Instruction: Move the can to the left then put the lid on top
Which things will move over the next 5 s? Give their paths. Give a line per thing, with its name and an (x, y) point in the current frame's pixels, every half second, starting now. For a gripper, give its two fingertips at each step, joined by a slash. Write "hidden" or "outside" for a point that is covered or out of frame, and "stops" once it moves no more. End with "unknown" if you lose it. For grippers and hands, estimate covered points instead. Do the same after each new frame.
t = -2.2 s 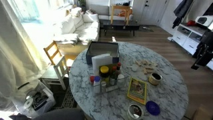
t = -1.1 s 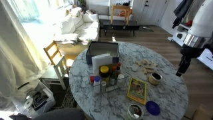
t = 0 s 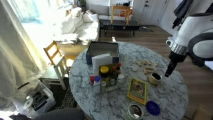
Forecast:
yellow tin can: (155, 79) (155, 79) (155, 79) (155, 79) (155, 79) (154, 79) (154, 79) (154, 79) (154, 79) (152, 77) (151, 76)
gripper: (170, 68)/(167, 76) (164, 72)/(162, 76) (159, 73)/(157, 76) (157, 74)/(155, 77) (156, 77)/(154, 79) (155, 77)/(154, 79) (155, 78)/(153, 79) (154, 79)/(154, 79) (154, 79)/(154, 79) (154, 76)/(154, 76) (154, 74)/(154, 74)

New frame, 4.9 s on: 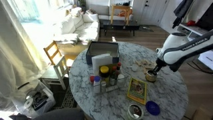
yellow tin can: (151, 76) (150, 75) (150, 75) (150, 74) (150, 74) (150, 74) (149, 73) (149, 72) stops
gripper: (154, 75)/(154, 75) (154, 74)/(154, 74) (152, 70)/(152, 70) (153, 70)/(153, 70) (153, 71)/(153, 71) (151, 73)/(151, 73) (148, 73)/(148, 73) (149, 71)/(148, 73) (149, 72)/(149, 72) (150, 70)/(149, 73) (149, 72)/(149, 72)

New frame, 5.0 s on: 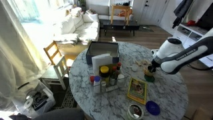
yellow tin can: (150, 71) (150, 70) (149, 69) (148, 68) (147, 67) (146, 67) (151, 70) (163, 77) (162, 84) (161, 88) (159, 88)
gripper: (149, 72)/(149, 72) (150, 72)/(150, 72) (151, 69)/(151, 69) (149, 66)/(149, 66) (148, 66)/(148, 66) (149, 65)/(149, 65) (154, 67)/(154, 67) (166, 75)/(166, 75) (165, 84)/(165, 84) (163, 85)/(164, 85) (161, 81)/(163, 84)

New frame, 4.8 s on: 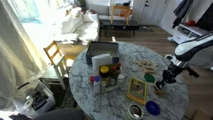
green plastic lid: (149, 78) (149, 78) (149, 78) (149, 78) (149, 78) (149, 78) (149, 78) (150, 78) (151, 72) (157, 75) (161, 79)
gripper: (162, 84)/(163, 85) (159, 75)/(161, 81) (158, 71)/(154, 77) (158, 73)/(153, 78) (158, 72)/(153, 76) (156, 74)/(152, 78) (152, 76)/(151, 77) (152, 76)/(152, 77) (154, 69)/(154, 69) (159, 71)/(159, 71) (162, 75)/(162, 75)

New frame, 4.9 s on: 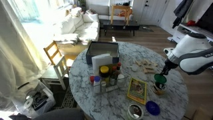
green plastic lid: (160, 79) (163, 83) (162, 85) (162, 83) (162, 84) stops
gripper: (161, 75)/(161, 75) (163, 78)/(163, 78) (163, 80)/(163, 80) (162, 79)/(162, 79) (163, 81)/(163, 81) (162, 80)/(162, 80) (162, 81)/(162, 81) (163, 79)/(162, 83) (164, 73)/(161, 81) (170, 68)/(168, 76) (178, 65)/(178, 72)

